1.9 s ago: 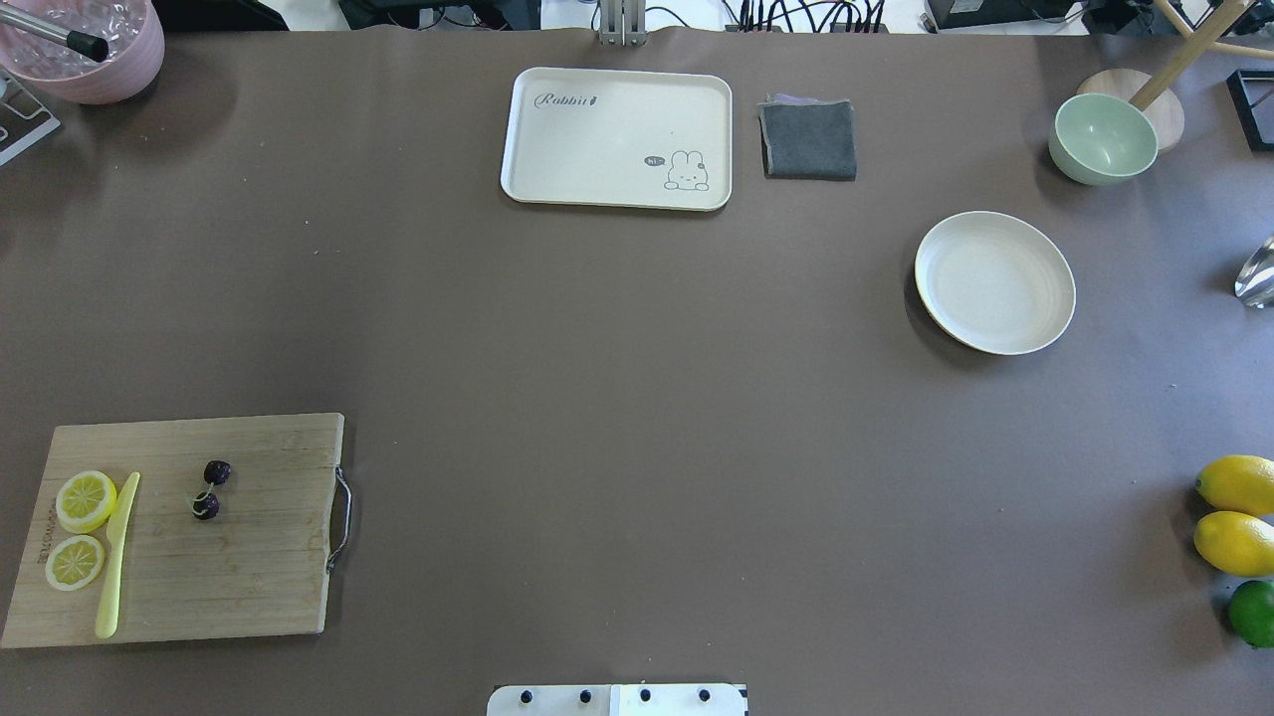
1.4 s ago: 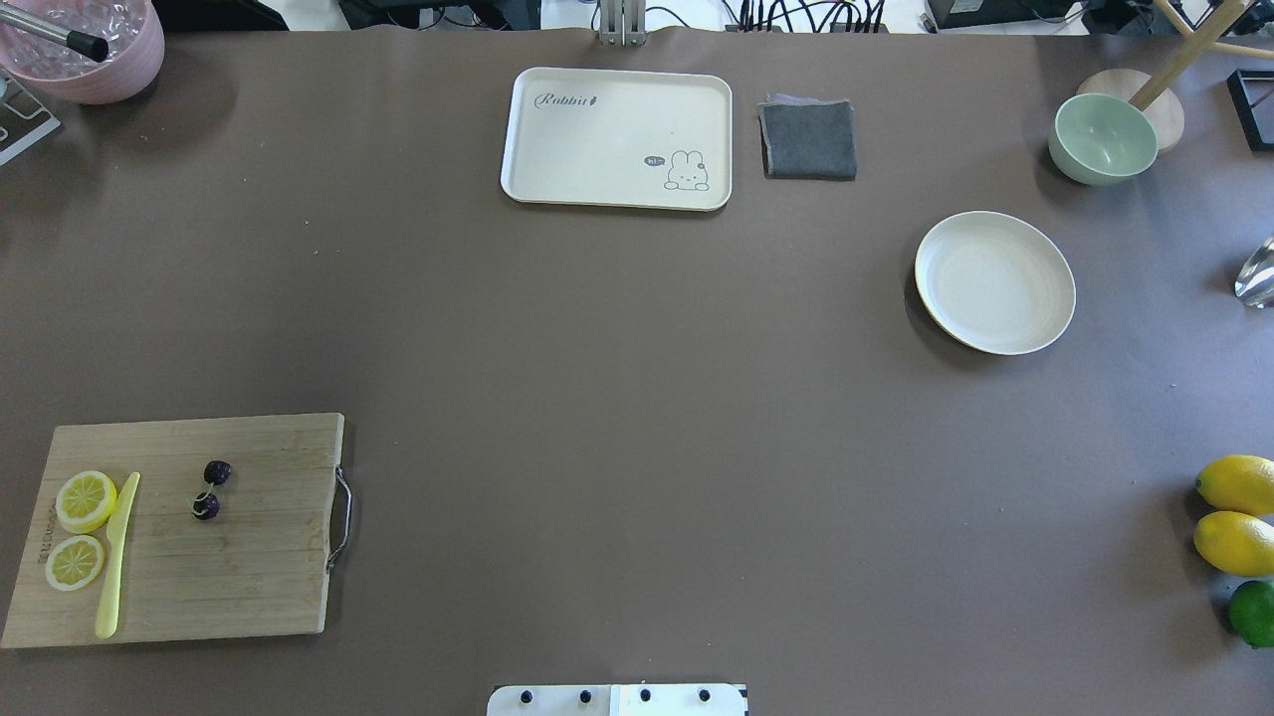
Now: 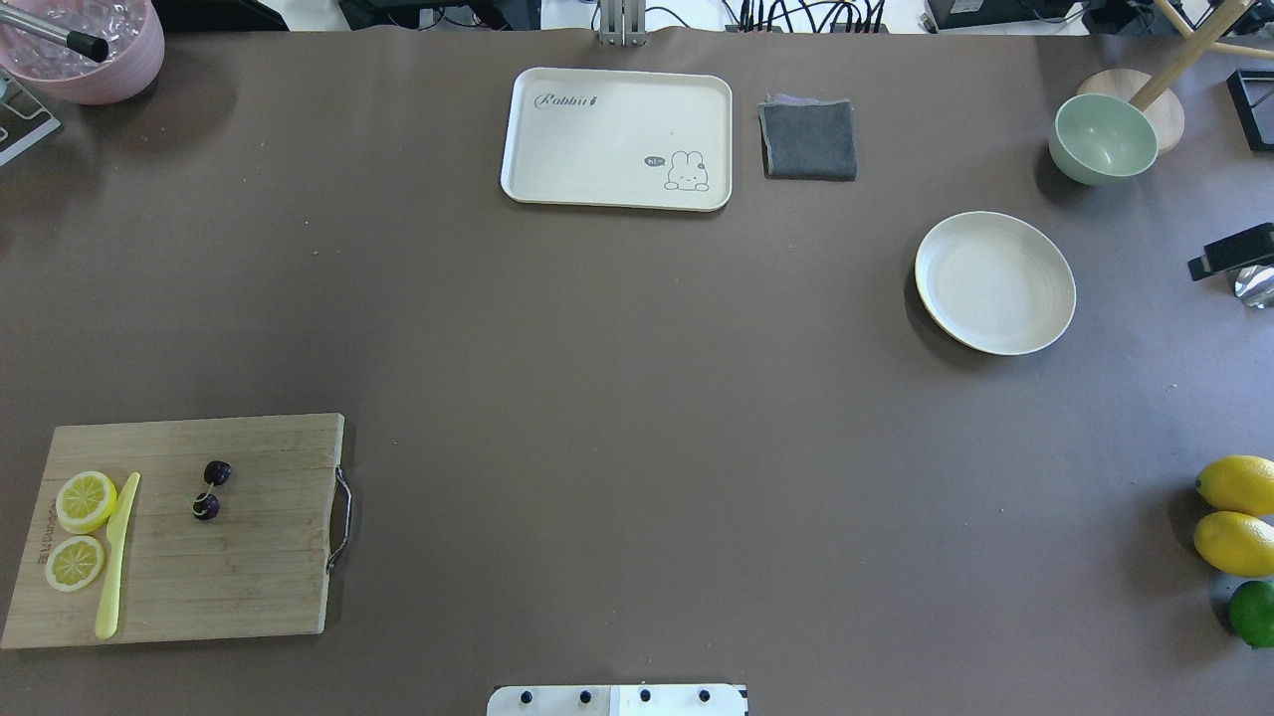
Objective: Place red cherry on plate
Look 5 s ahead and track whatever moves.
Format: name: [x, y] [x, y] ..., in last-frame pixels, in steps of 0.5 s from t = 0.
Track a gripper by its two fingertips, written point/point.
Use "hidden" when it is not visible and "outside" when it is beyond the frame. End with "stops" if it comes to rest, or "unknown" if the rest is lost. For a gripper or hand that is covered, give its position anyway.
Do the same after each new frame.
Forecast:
round cream plate: [995, 282] [995, 282] [995, 283] [989, 292] [821, 296] [667, 303] [613, 341] [585, 360] stops
robot's left gripper: outside outside outside outside outside outside outside outside outside/[30, 270] [108, 374]/[171, 381] [189, 449]/[253, 459]
robot's right gripper: [1209, 268]/outside [1085, 280]/[1146, 282] [1049, 289]/[1090, 294] [1056, 289]/[1059, 289] [931, 275]/[934, 276] [737, 323]/[740, 324] [670, 369]/[674, 370] [661, 345]/[716, 359] [775, 246]/[854, 257] [992, 176]/[1073, 172] [1180, 162]/[1260, 149]

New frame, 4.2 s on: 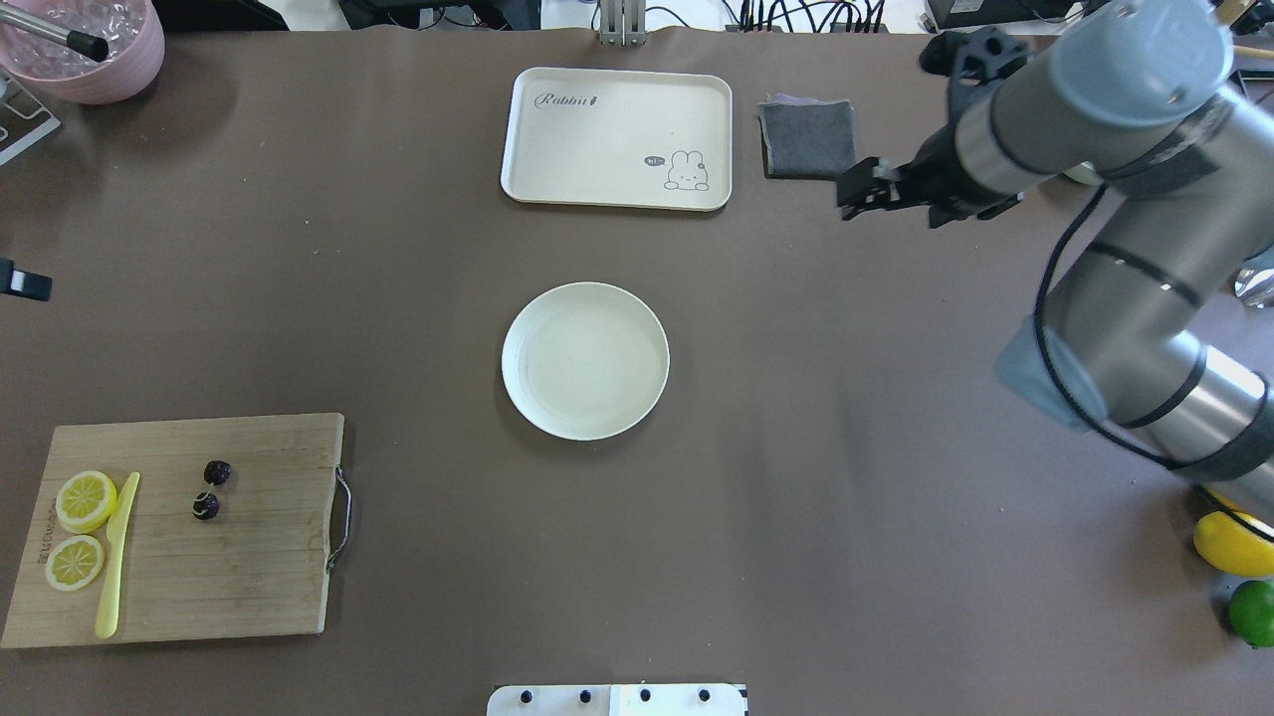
pair of dark red cherries: [211, 489] [211, 489] [211, 489] [211, 489] [232, 476] [254, 463] [401, 395] [527, 336] [573, 326] stops
robot's left gripper: [30, 312]/[89, 318] [153, 411]/[220, 419] [197, 471]/[254, 482] [201, 495]/[242, 504] [216, 503]/[218, 504] [247, 482]/[248, 482] [408, 407]/[410, 407] [539, 344]/[541, 344] [554, 339]/[589, 330] [475, 322]/[545, 310] [214, 209]/[297, 220]
robot's right gripper: [861, 208]/[942, 212] [1083, 161]/[1163, 154] [1203, 167]/outside [1214, 172]/outside [1215, 173]/outside [1218, 179]/outside [1242, 198]/outside [1266, 223]/outside outside outside outside

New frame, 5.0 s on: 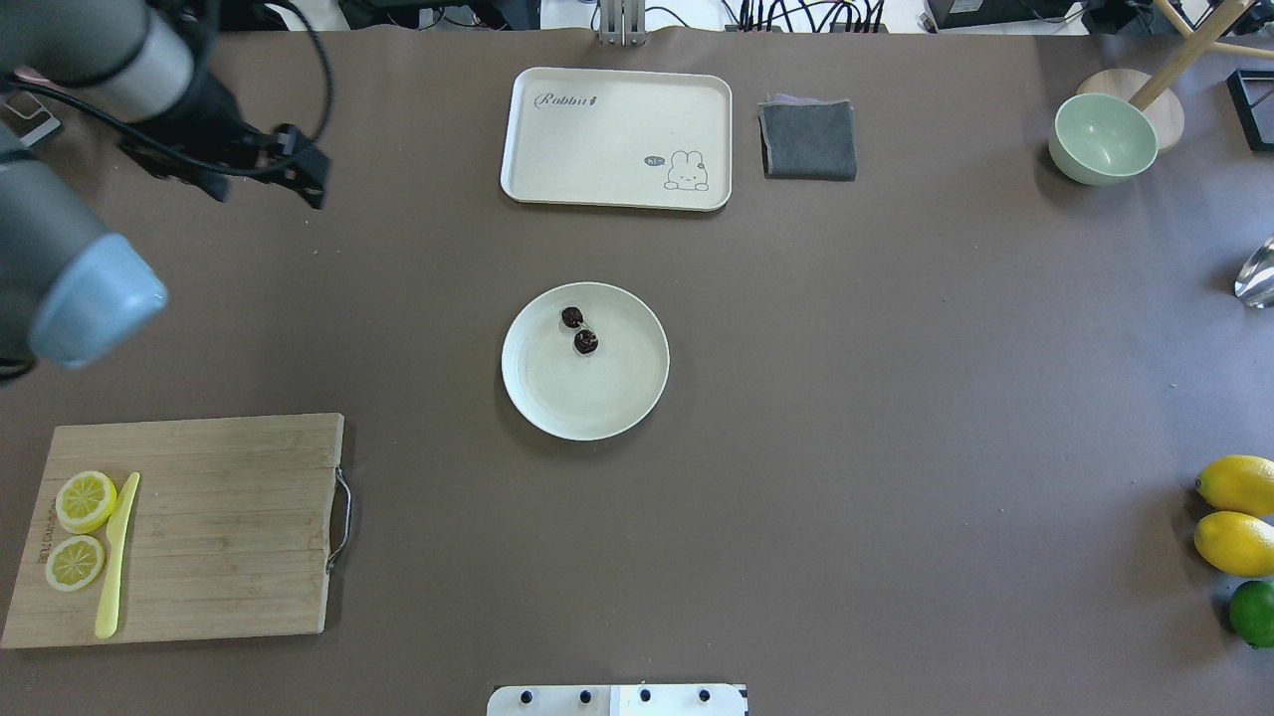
robot's left gripper: [197, 204]/[280, 217] outside outside outside outside outside outside outside stops

